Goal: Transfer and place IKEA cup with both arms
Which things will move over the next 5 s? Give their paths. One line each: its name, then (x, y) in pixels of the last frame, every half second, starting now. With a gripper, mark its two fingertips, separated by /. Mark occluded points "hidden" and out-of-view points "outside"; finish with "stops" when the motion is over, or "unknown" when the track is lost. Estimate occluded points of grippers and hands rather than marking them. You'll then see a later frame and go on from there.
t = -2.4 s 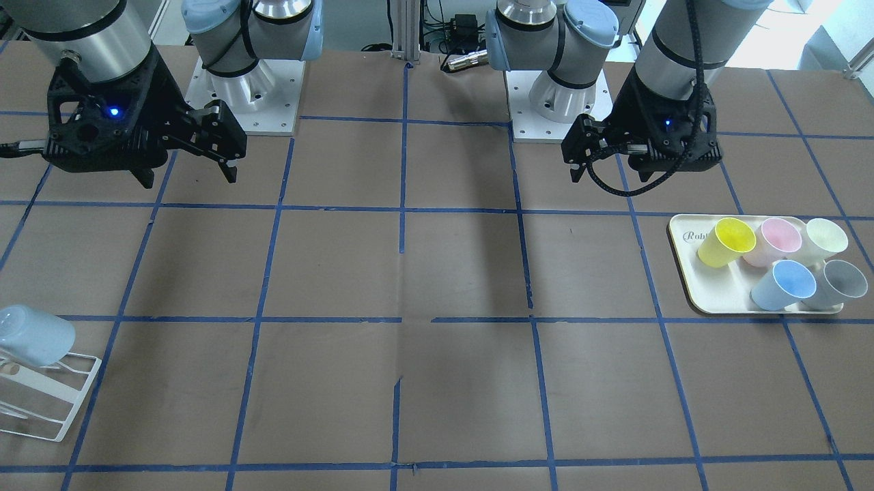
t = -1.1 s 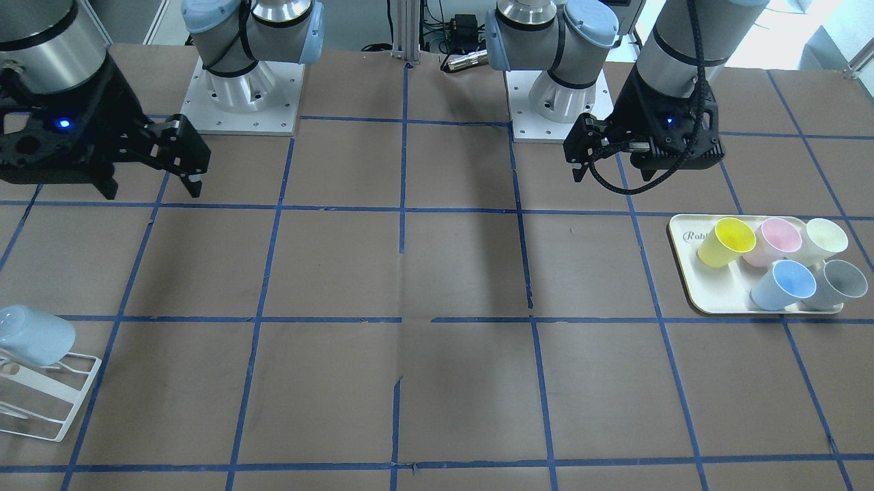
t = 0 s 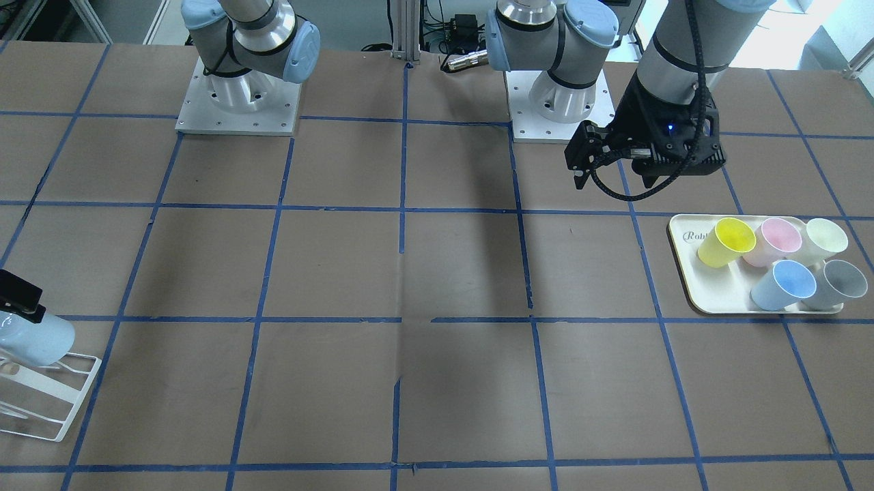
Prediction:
light blue cup: (34, 334) (34, 336) (34, 337) (32, 339) (30, 341) (44, 308) (61, 267) (78, 227) (148, 190) (236, 155) (324, 120)
robot's left gripper: (642, 184)/(580, 185) (642, 185)/(580, 186) (647, 186)/(586, 188) (651, 187)/(590, 189) (646, 187)/(585, 189) (645, 188)/(585, 189) (609, 196)/(552, 191) (536, 195)/(489, 173) (469, 178)/(441, 148) (426, 152)/(425, 111) (394, 149)/(396, 105)
robot's right gripper: (39, 315)/outside (47, 316)/outside (55, 322)/outside (52, 326)/outside (46, 328)/(4, 328) (27, 312)/outside (9, 249)/outside (68, 203)/(26, 216) (162, 160)/(142, 192) (266, 125)/(253, 169) (342, 81)/(329, 134)

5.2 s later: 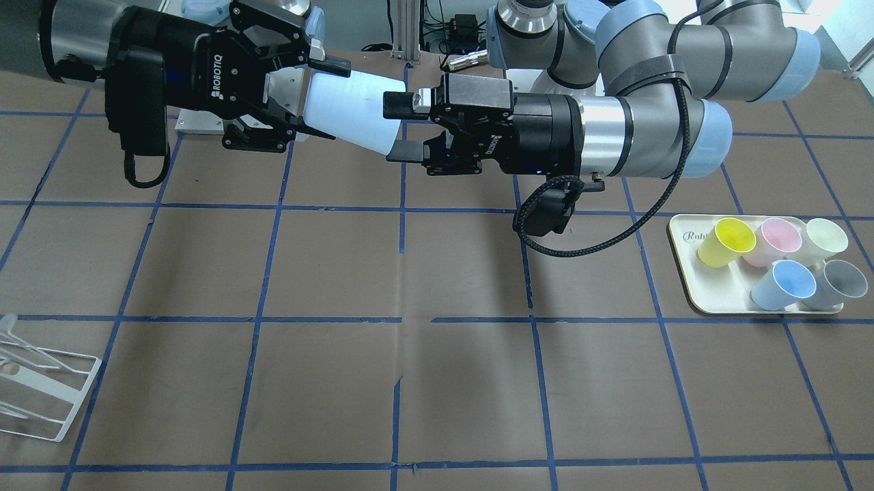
light blue cup: (351, 109) (346, 111) (341, 113) (338, 112) (335, 111) (333, 106) (334, 97) (339, 95) (415, 170) (493, 223) (571, 240)
robot's left gripper: (381, 148)/(381, 106) (370, 136)/(366, 94) (365, 123)/(360, 81) (348, 110)/(344, 74) (326, 94)/(319, 61) (319, 78)/(317, 71) (319, 76)/(317, 70) (322, 73)/(321, 70) (392, 131)/(392, 130) (470, 251)/(469, 250) (528, 287)/(527, 287)
robot's right gripper: (350, 70)/(338, 125) (350, 69)/(338, 124) (338, 74)/(326, 130) (335, 71)/(323, 127) (334, 71)/(322, 127) (330, 61)/(317, 118) (325, 37)/(306, 119) (321, 41)/(296, 118) (285, 76)/(244, 131) (224, 152)/(163, 168) (249, 190)/(185, 191)

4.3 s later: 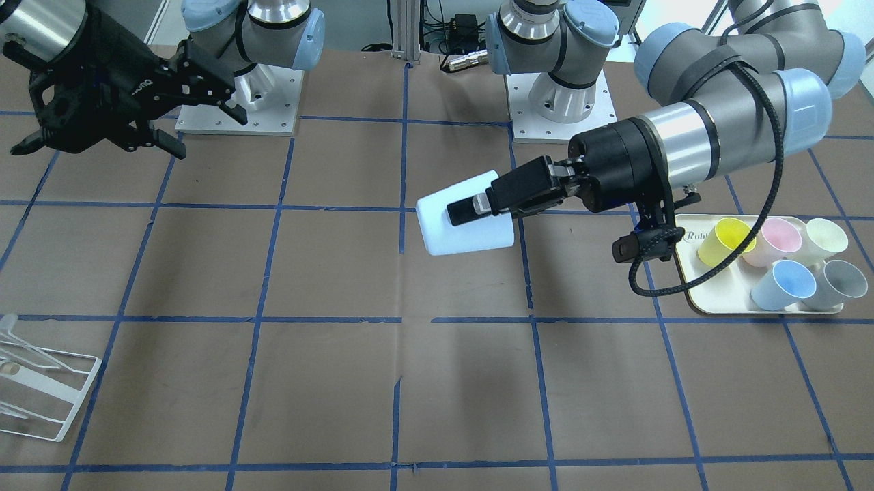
light blue cup: (464, 217) (543, 234) (621, 251) (680, 264) (717, 274) (734, 277) stops
robot's left gripper: (448, 217)/(448, 216) (505, 284)/(504, 284) (583, 274)/(581, 274) (670, 257)/(668, 257) (707, 268)/(705, 268) (715, 277)/(713, 277) (713, 281)/(711, 281) (717, 282)/(715, 282) (731, 278)/(708, 278) (752, 270)/(702, 268) (742, 244)/(678, 237)
robot's right gripper: (241, 123)/(185, 153) (234, 187)/(170, 190) (252, 191)/(185, 190) (238, 189)/(167, 186) stops

